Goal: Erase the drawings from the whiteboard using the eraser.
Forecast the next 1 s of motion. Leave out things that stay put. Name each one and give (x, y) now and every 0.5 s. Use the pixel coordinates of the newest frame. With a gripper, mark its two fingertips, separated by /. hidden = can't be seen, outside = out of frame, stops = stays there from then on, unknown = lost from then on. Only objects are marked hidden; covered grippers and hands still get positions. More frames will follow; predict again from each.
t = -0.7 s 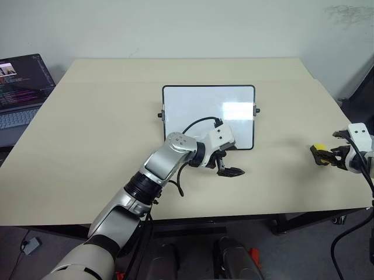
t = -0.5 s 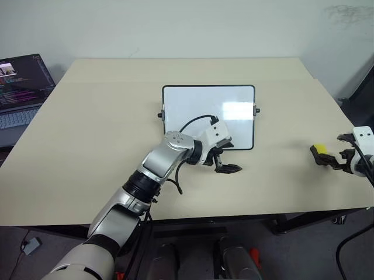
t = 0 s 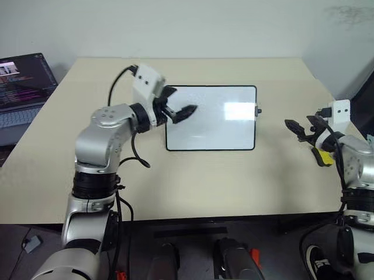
left gripper: (197, 106)/(177, 89) (168, 116)/(145, 106) (140, 126)/(113, 124)
right gripper: (285, 120)/(307, 116) (278, 120)/(300, 118) (272, 120)/(294, 120)

